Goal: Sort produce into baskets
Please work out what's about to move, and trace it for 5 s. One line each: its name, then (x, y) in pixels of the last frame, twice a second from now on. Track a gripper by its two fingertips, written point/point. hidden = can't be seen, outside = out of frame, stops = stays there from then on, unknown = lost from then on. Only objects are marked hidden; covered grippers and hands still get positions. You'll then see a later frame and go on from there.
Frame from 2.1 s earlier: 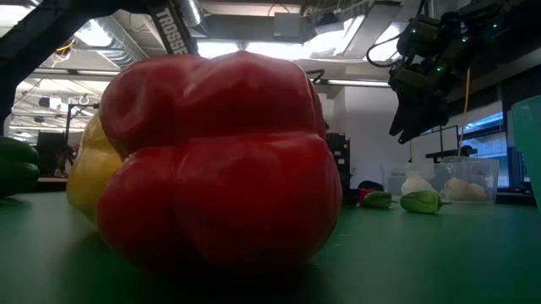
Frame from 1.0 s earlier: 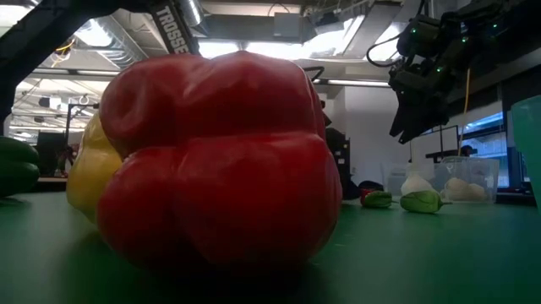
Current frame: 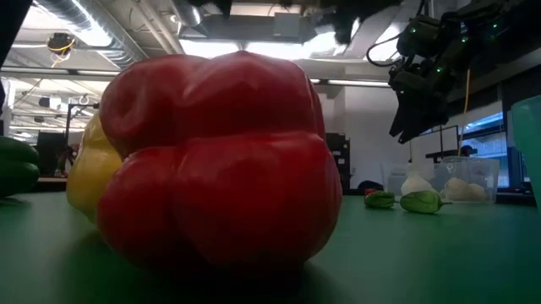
small red pepper: (374, 197) (374, 197) (374, 197) (374, 197) (374, 197) (374, 197) (366, 197) (362, 197) stops
left gripper: outside outside outside outside outside (431, 152)/(413, 157) (438, 196)/(409, 194) (438, 207)/(418, 204) outside outside outside

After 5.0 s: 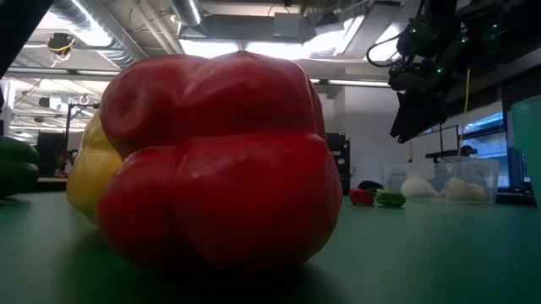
dark green small pepper: (390, 198) (390, 198) (390, 198) (389, 198) (388, 198) (387, 198) (386, 198) (391, 198) (398, 170) (426, 179) (442, 204)
left gripper: outside outside (452, 91)/(414, 101) (434, 128)/(400, 134) (412, 175)/(383, 175) (402, 193)/(376, 191) (402, 200)/(380, 197) (401, 203)/(386, 200) (407, 172)/(394, 172) (434, 108)/(418, 111) (463, 88)/(428, 101)

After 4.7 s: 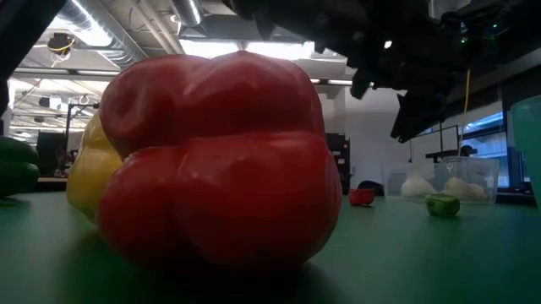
dark green small pepper: (442, 204) (442, 204) (442, 204) (442, 204) (442, 204) (442, 196) (450, 155) hidden hidden hidden hidden
left gripper: (448, 86)/(431, 89) (473, 89)/(425, 108) (471, 142)/(429, 157) (471, 165)/(424, 170) (469, 213)/(427, 210) (458, 203)/(432, 202) (464, 158)/(443, 160) outside outside outside (435, 78)/(402, 85)

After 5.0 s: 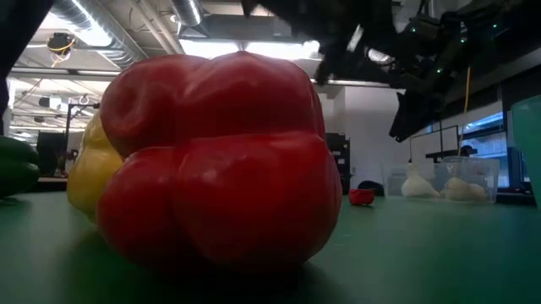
left gripper: (435, 78)/(402, 85) (367, 148)/(349, 152) (366, 192)/(339, 191) (367, 201)/(350, 199) outside outside outside outside outside outside outside

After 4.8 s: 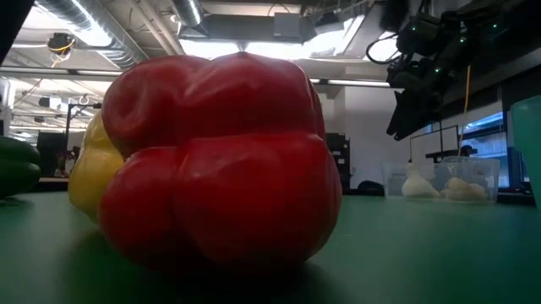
left gripper: outside outside outside (139, 25)/(125, 44) (139, 93)/(116, 106) (139, 126)/(109, 137) (136, 154)/(106, 159) (151, 149)/(118, 155) (191, 121)/(148, 132) (229, 113)/(183, 122) (223, 137)/(179, 142)
right gripper: (388, 133)/(396, 140) (385, 131)/(394, 138) (382, 129)/(391, 136) stops

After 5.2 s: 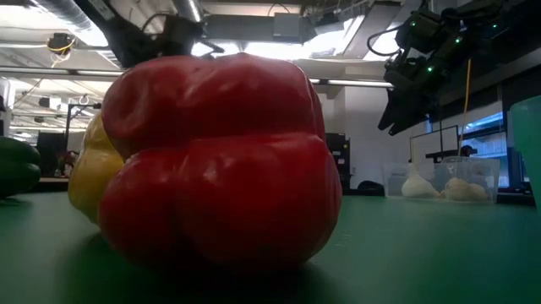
left gripper: (216, 148)/(173, 152) (203, 174)/(164, 176) (194, 186)/(158, 188) (185, 192)/(159, 192) (179, 194)/(163, 194) (175, 187)/(164, 187) (173, 159)/(162, 159) (137, 114)/(125, 117) (86, 89)/(71, 95) outside outside

